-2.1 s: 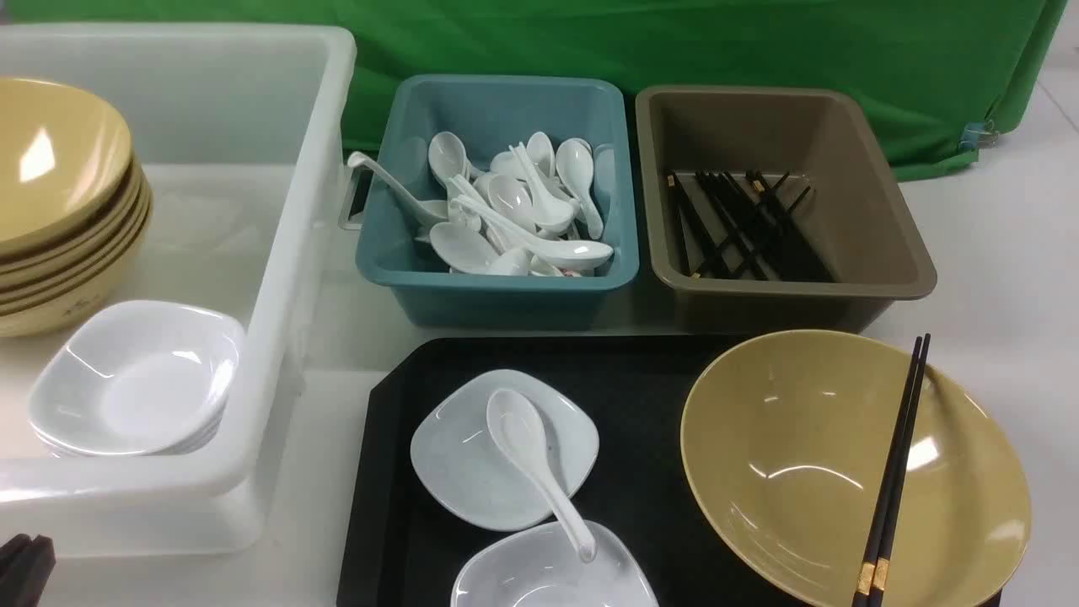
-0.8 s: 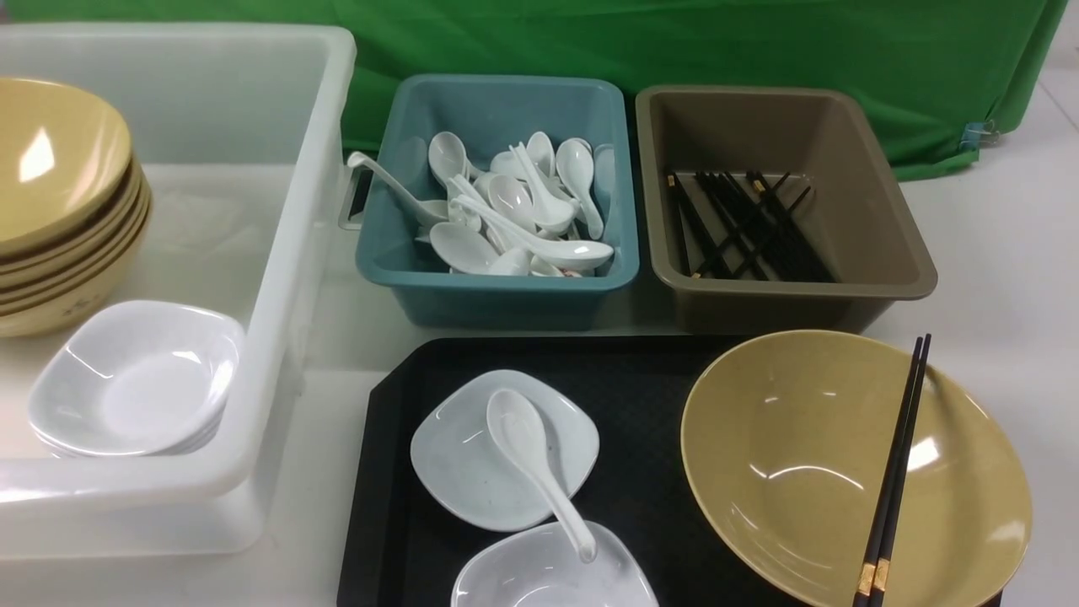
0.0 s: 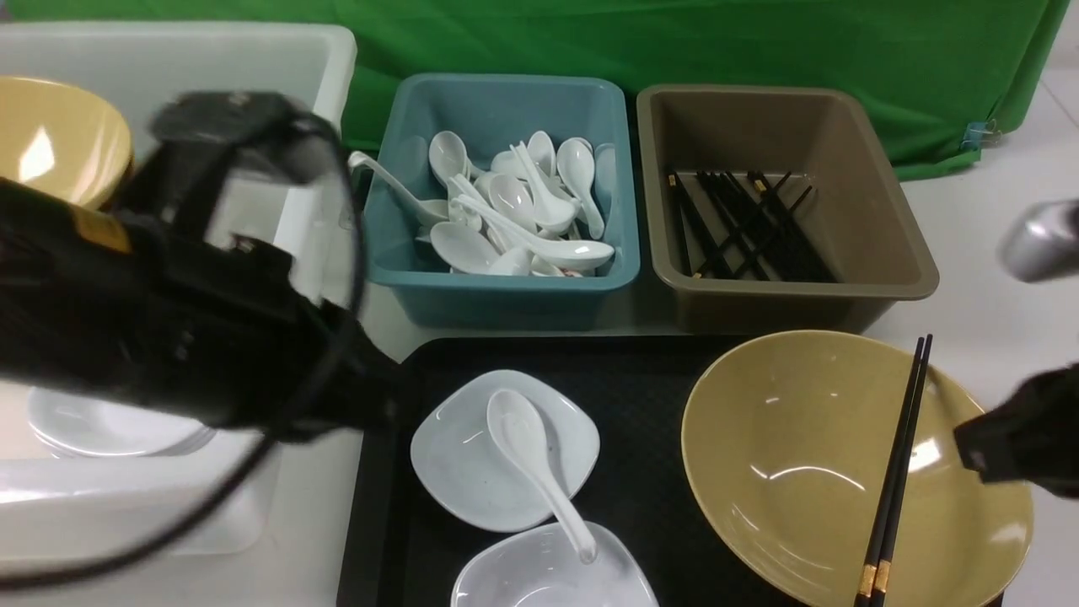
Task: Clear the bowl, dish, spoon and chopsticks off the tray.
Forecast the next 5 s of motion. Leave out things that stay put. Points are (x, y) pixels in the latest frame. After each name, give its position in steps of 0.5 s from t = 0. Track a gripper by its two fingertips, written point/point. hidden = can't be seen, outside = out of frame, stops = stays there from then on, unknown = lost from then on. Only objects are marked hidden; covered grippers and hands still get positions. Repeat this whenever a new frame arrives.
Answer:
black chopsticks with gold bands: (894, 475) (894, 475) (900, 477) (889, 339) (818, 151) (770, 191) (754, 222) stops
large yellow bowl: (855, 470) (855, 470) (855, 470) (855, 470) (855, 470) (855, 470) (855, 470) (856, 472) (604, 326) (288, 144) (89, 88)
robot's left gripper: (401, 388)/(401, 388) (558, 464)/(558, 464) (617, 443)/(617, 444) (633, 369)/(633, 369) (630, 110)/(631, 111) (690, 258)/(691, 259) (708, 375)/(722, 383) (679, 413)/(746, 445) (698, 415)/(701, 416) (252, 76)/(256, 75) outside
robot's right gripper: (937, 411)/(937, 411) (870, 420)/(938, 424) (842, 447)/(857, 449) (825, 349)/(837, 351) (773, 33)/(784, 35) (730, 122)/(758, 124) (917, 128)/(918, 128) (1040, 362)/(1040, 362) (998, 365)/(998, 365) (601, 66)/(601, 65) (283, 52)/(283, 52)

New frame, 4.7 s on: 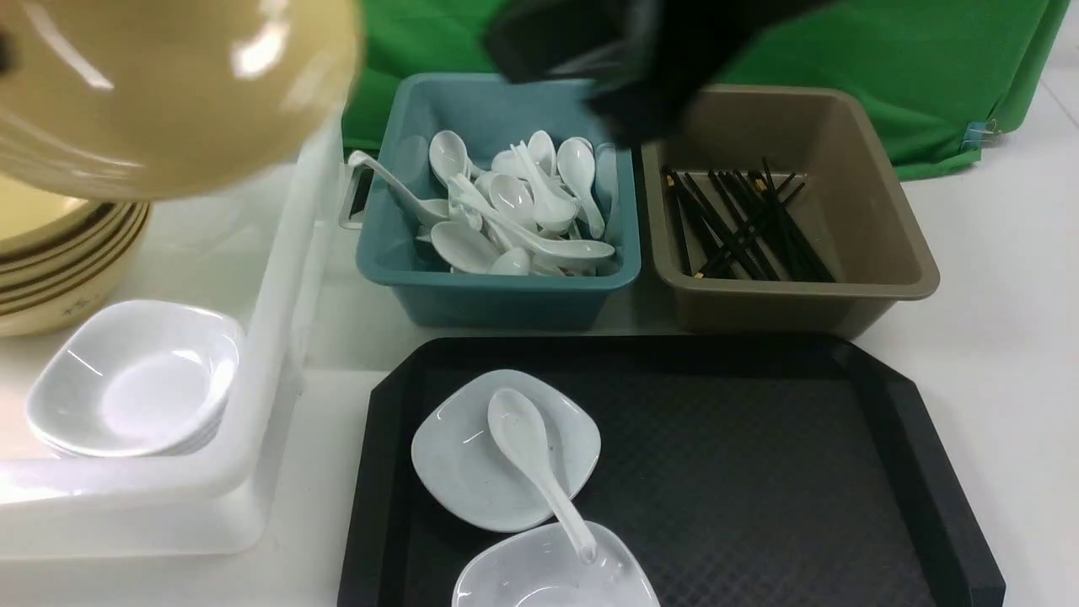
large yellow bowl: (162, 71) (41, 99) (21, 119) (26, 136) (30, 150) stops
white soup spoon: (534, 464) (534, 464) (534, 464) (534, 464) (535, 462) (537, 453) (539, 444) (533, 307) (527, 161) (533, 202) (533, 202)
robot's left gripper: outside outside outside outside (279, 348)/(279, 348) (346, 523)/(347, 524) (349, 501)/(349, 502) (360, 184)/(361, 185) (418, 235)/(418, 235) (411, 462)/(412, 463) (456, 557)/(506, 586)
robot's right gripper: (397, 25)/(397, 25) (265, 20)/(267, 18) (260, 4)/(263, 1) (632, 15)/(636, 11) (688, 368)/(692, 364) (488, 464)/(525, 428) (499, 488)/(518, 469) (465, 138)/(473, 134) (477, 146)/(520, 127) (645, 173)/(647, 171) (741, 407)/(743, 405)

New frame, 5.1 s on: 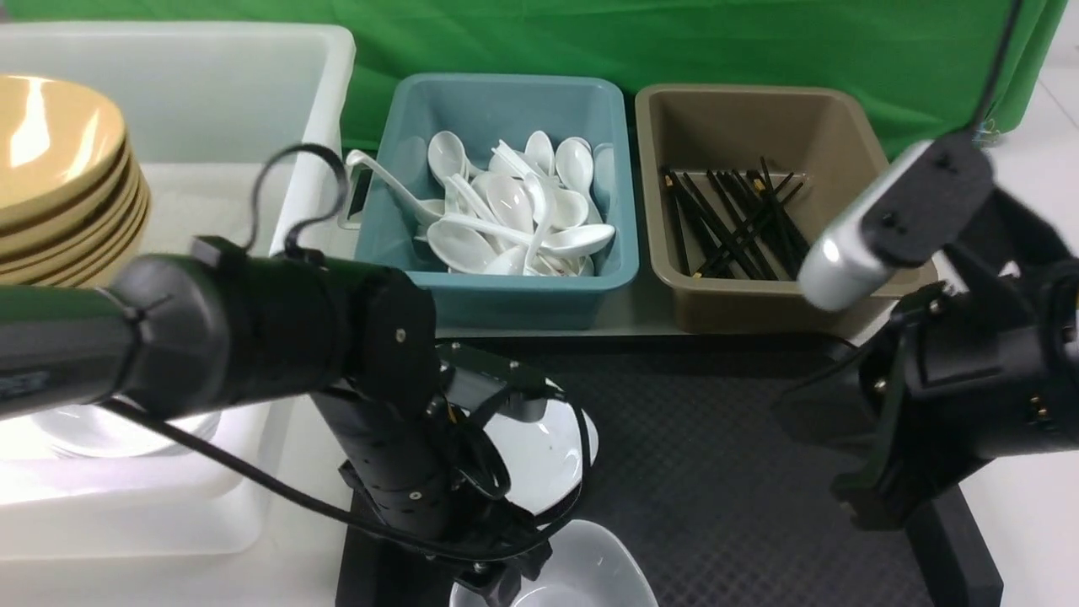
small white dish: (553, 585) (575, 582) (405, 255) (309, 297) (213, 339) (137, 373) stops
small white dish: (504, 443) (504, 443) (504, 443) (504, 443) (504, 443) (504, 443) (504, 443) (504, 443) (536, 446) (377, 199) (92, 262)
robot's left gripper: (455, 560)/(512, 593) (512, 583)/(520, 586) (313, 235)/(316, 235) outside (32, 386)/(68, 371) (70, 213)/(90, 210) (460, 361)/(468, 364) (452, 373)/(501, 393) (494, 418)/(504, 421) (361, 173)/(364, 172) outside
robot's right gripper: (749, 386)/(750, 385) (753, 360)/(754, 359) (603, 141)/(605, 139) (180, 228)/(182, 225) (180, 256)/(182, 254) (479, 127)/(480, 126) (730, 179)/(731, 178) (727, 199)/(728, 198) (725, 194)/(726, 193) (584, 134)/(585, 133) (188, 174)/(189, 172)

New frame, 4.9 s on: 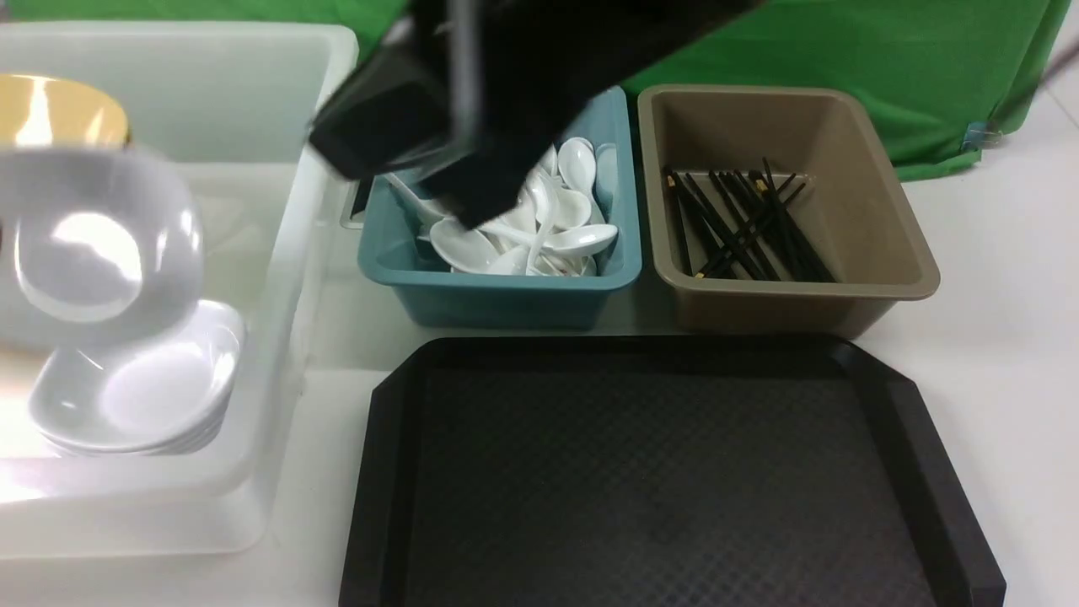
small white dish: (88, 246) (107, 326) (127, 364) (135, 368) stops
robot's left gripper: outside (27, 336)/(57, 332) outside outside (67, 464)/(68, 464) (58, 450)/(59, 450) (13, 456)/(15, 456) (11, 553)/(14, 553) stops
robot's right gripper: (233, 137)/(234, 135) (188, 277)/(190, 274) (380, 100)/(382, 98) outside outside outside outside outside outside outside outside

